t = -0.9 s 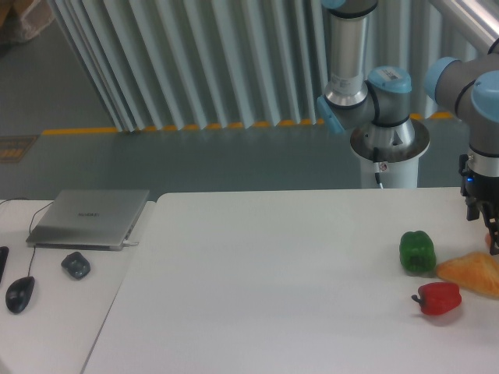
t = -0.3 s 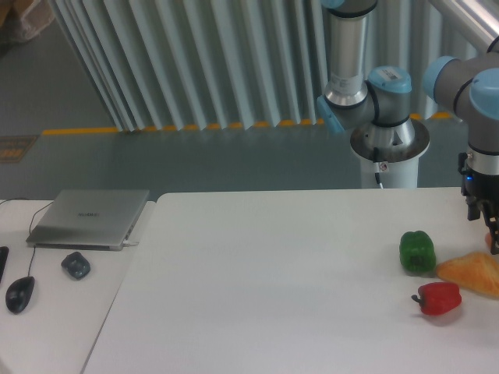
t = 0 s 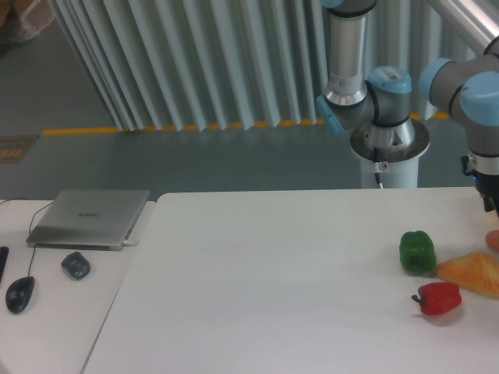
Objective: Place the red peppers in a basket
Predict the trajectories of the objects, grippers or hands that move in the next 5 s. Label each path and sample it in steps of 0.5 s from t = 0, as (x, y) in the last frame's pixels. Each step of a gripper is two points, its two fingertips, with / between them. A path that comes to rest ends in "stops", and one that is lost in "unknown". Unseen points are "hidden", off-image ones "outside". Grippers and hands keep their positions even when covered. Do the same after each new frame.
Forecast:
red bell pepper: (439, 298) (439, 298) (439, 298) (439, 298) (439, 298) (439, 298) (438, 297) (466, 271) hidden hidden hidden
gripper: outside/(488, 214) outside/(492, 207) (477, 257)/(444, 229) (453, 289)/(420, 259) (452, 302)/(417, 273) (454, 313)/(420, 283) (447, 309)/(428, 292) (456, 292)/(435, 276) outside outside outside

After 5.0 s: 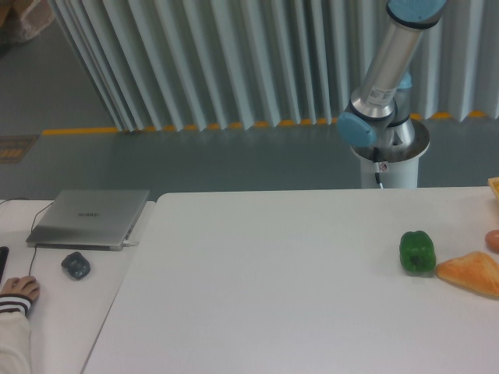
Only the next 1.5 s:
gripper: outside outside outside outside/(490, 197)

